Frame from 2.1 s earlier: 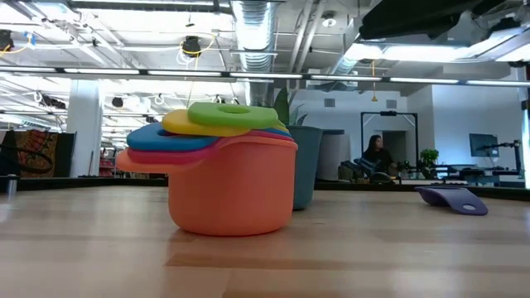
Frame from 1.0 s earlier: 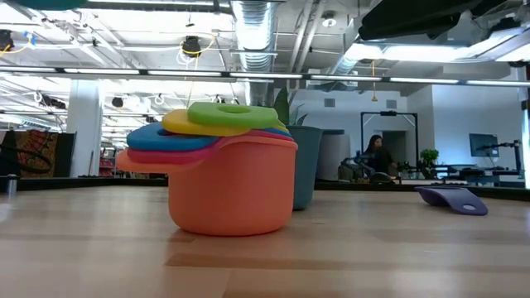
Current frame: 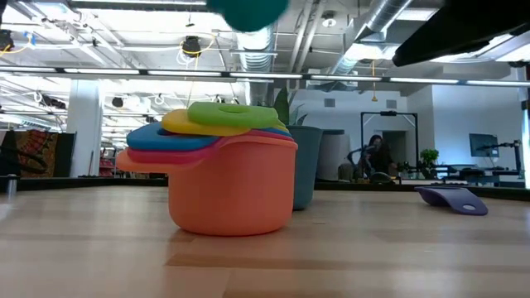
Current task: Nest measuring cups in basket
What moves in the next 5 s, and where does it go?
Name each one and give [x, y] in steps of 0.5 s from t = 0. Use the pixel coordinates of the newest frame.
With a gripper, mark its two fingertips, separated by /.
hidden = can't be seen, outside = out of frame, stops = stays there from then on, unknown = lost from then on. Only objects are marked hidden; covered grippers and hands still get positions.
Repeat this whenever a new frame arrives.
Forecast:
pink measuring cup: [217, 166] [217, 165] [216, 165] [216, 165] [216, 165] [216, 165] [216, 165] [219, 165] [230, 167] [234, 167] [234, 167]
blue measuring cup: [214, 154] [214, 153] [215, 152] [215, 152] [215, 152] [215, 152] [215, 152] [217, 152] [228, 155] [233, 156] [233, 156]
green measuring cup: [233, 127] [239, 127] [246, 127] [246, 127] [246, 127] [246, 127] [246, 127] [233, 127] stops
teal measuring cup: [248, 3] [240, 51] [233, 99] [221, 113] [221, 113] [221, 113] [221, 113] [210, 113] stops
robot's left gripper: [281, 4]/[281, 4] [272, 103]/[272, 103] [275, 104]/[269, 101] [277, 63]/[274, 58] [226, 42]/[226, 42] [150, 83]/[150, 83] [128, 155]/[128, 155] [160, 144]/[160, 144] [168, 158]/[168, 158] [150, 116]/[150, 116] [136, 103]/[136, 103]
robot's right gripper: [395, 56]/[393, 61] [394, 56]/[393, 60] [392, 55]/[391, 59] [394, 65]/[394, 70] [360, 29]/[358, 49] outside/[329, 8] [327, 49]/[321, 67] [283, 113]/[283, 116] [321, 99]/[319, 102] [411, 139]/[413, 141] [437, 185]/[446, 182]

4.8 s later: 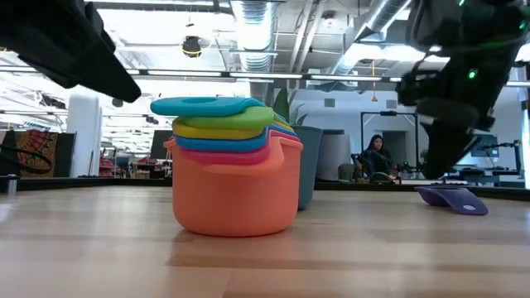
purple measuring cup: [451, 199] [449, 199] [463, 198] [467, 198] [470, 197] [472, 197] [464, 198] [455, 199] [447, 199] [444, 199] [441, 199]
robot's left gripper: [137, 86]/[137, 86] [146, 109]/[146, 109] [146, 109]/[146, 109] [143, 112]/[143, 112] [154, 114]/[154, 114] [153, 115]/[153, 115] [163, 118]/[163, 118] [166, 121]/[166, 121] [159, 133]/[159, 133] [161, 137]/[161, 137] [171, 140]/[171, 140]
robot's right gripper: [429, 176]/[437, 174] [444, 190]/[449, 189] [446, 191]/[447, 190] [428, 171]/[428, 171] [426, 165]/[427, 165] [447, 201]/[449, 198] [427, 177]/[427, 178] [403, 122]/[403, 124] [417, 163]/[410, 164] [414, 186]/[409, 186] [406, 188]/[405, 188]

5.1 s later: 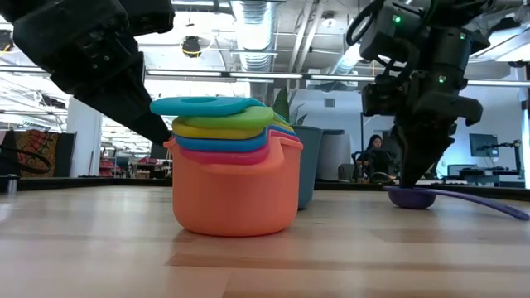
orange measuring cup: [234, 188] [234, 188] [234, 188] [234, 188] [234, 188] [234, 188] [234, 188] [234, 188] [248, 188] [272, 187] [295, 187]
pink measuring cup: [234, 167] [234, 167] [234, 167] [234, 167] [234, 167] [234, 167] [234, 167] [234, 167] [249, 167] [274, 168] [299, 168]
blue measuring cup: [233, 156] [233, 156] [233, 156] [233, 156] [233, 156] [233, 156] [233, 156] [233, 156] [248, 156] [273, 156] [299, 156]
yellow measuring cup: [230, 144] [230, 144] [230, 144] [230, 144] [230, 144] [230, 144] [230, 144] [230, 144] [246, 144] [272, 145] [299, 145]
green measuring cup: [229, 130] [229, 130] [229, 130] [229, 130] [229, 130] [229, 130] [229, 130] [229, 130] [246, 130] [274, 131] [302, 132]
teal measuring cup: [213, 114] [213, 114] [213, 114] [213, 114] [213, 114] [213, 114] [212, 114] [211, 114] [230, 115] [261, 116] [293, 117]
purple measuring cup: [441, 199] [440, 200] [439, 200] [386, 119] [306, 49] [237, 48] [215, 75] [189, 92] [197, 100] [229, 101] [260, 102]
robot's left gripper: [173, 141]/[173, 141] [171, 143]/[171, 143] [171, 143]/[171, 143] [171, 143]/[171, 143] [170, 141]/[170, 141] [162, 140]/[162, 140] [157, 139]/[157, 139] [154, 136]/[154, 136] [136, 122]/[136, 122] [166, 145]/[166, 145] [216, 159]/[216, 159]
robot's right gripper: [405, 187]/[404, 187] [405, 186]/[402, 187] [404, 196]/[403, 196] [378, 128]/[378, 129] [292, 69]/[292, 70] [268, 83]/[270, 86] [261, 85]/[272, 101] [280, 38]/[287, 57] [384, 97]/[392, 133] [324, 82]/[345, 137] [330, 70]/[351, 135]

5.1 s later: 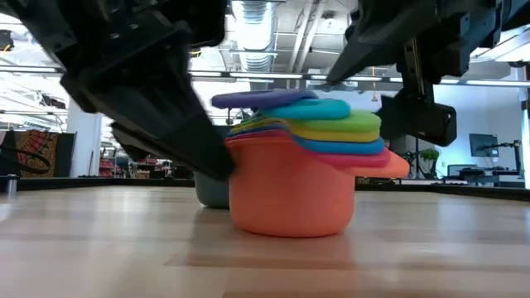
orange measuring cup: [300, 187] [314, 187] [330, 187] [331, 187] [337, 187] [341, 187] [343, 182] [348, 174] [394, 149] [370, 50] [326, 95]
pink measuring cup: [304, 168] [316, 168] [330, 168] [327, 170] [330, 167] [333, 165] [338, 159] [349, 149] [401, 124] [374, 25] hidden
blue measuring cup: [304, 156] [316, 157] [330, 157] [326, 160] [328, 157] [330, 154] [337, 148] [351, 137] [403, 112] hidden hidden
yellow measuring cup: [304, 145] [315, 146] [329, 147] [322, 150] [323, 147] [326, 144] [335, 136] [354, 123] [406, 99] hidden hidden
green measuring cup: [308, 132] [317, 133] [327, 134] [318, 139] [317, 137] [320, 131] [333, 121] [359, 107] [411, 84] hidden hidden
teal measuring cup: [300, 118] [306, 120] [312, 123] [309, 130] [310, 127] [314, 118] [331, 105] [362, 89] [418, 70] hidden hidden
purple measuring cup: [267, 103] [266, 91] [263, 76] [286, 109] [298, 118] [301, 108] [315, 91] [343, 75] [411, 58] hidden hidden
robot's left gripper: [230, 170]/[230, 170] [275, 159]/[275, 159] [282, 163]/[282, 163] [277, 169]/[277, 169] [285, 165]/[285, 165] [287, 164]/[287, 164] [288, 165]/[288, 165] [288, 166]/[288, 166] [258, 109]/[258, 109] [205, 77]/[205, 77] [187, 56]/[187, 56]
robot's right gripper: [333, 78]/[355, 143] [333, 94]/[360, 160] [325, 140]/[353, 202] [340, 107]/[362, 174] [332, 122]/[355, 176] [342, 144]/[362, 183] [347, 152]/[356, 173] [353, 153]/[359, 168] [384, 129]/[388, 143] [373, 47]/[376, 63] [298, 60]/[302, 71]

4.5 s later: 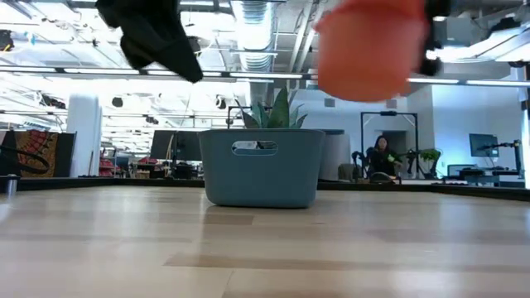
orange measuring cup: [370, 50] [326, 95] [283, 141] hidden hidden hidden hidden hidden hidden hidden hidden
green measuring cup: hidden hidden [267, 134] [264, 145] [262, 154] hidden hidden hidden hidden hidden hidden
teal measuring cup: hidden hidden [270, 127] [264, 140] [260, 150] [260, 154] stops
purple measuring cup: hidden hidden [268, 121] [262, 134] [258, 145] [259, 148] stops
robot's left gripper: [205, 77]/[205, 77] [187, 56]/[187, 56] [175, 69]/[175, 69] [179, 80]/[179, 80] [180, 80]/[180, 80] [181, 80]/[181, 80] [188, 78]/[188, 78] [219, 49]/[219, 49] [230, 31]/[230, 31] [203, 32]/[203, 32] [165, 44]/[165, 44]
robot's right gripper: [373, 47]/[376, 63] [298, 60]/[302, 71] [275, 120]/[280, 127] [277, 154]/[282, 160] [276, 157]/[282, 163] [271, 131]/[285, 145] [278, 80]/[289, 99] [297, 34]/[302, 58] outside/[368, 25] outside outside

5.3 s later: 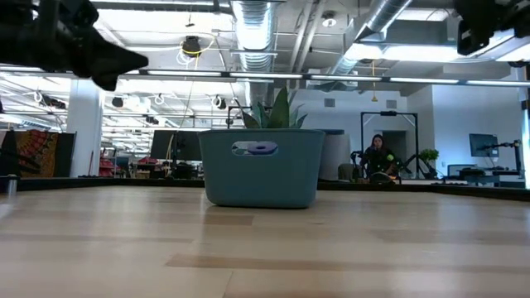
robot's left gripper: [148, 59]/[148, 59] [136, 72]/[136, 72] [132, 67]/[132, 67] [119, 62]/[119, 62] [121, 77]/[121, 77] [119, 101]/[119, 101] [116, 121]/[116, 121] [141, 73]/[141, 73] [135, 73]/[135, 73] [131, 82]/[131, 82] [131, 83]/[131, 83]
robot's right gripper: outside [494, 4]/[453, 29] [464, 40]/[434, 57] [431, 59]/[421, 65] [418, 76]/[417, 77] [414, 99]/[412, 99] [414, 102]/[411, 105] [408, 66]/[405, 69] [406, 82]/[404, 84] [407, 91]/[405, 93] [410, 104]/[407, 106]

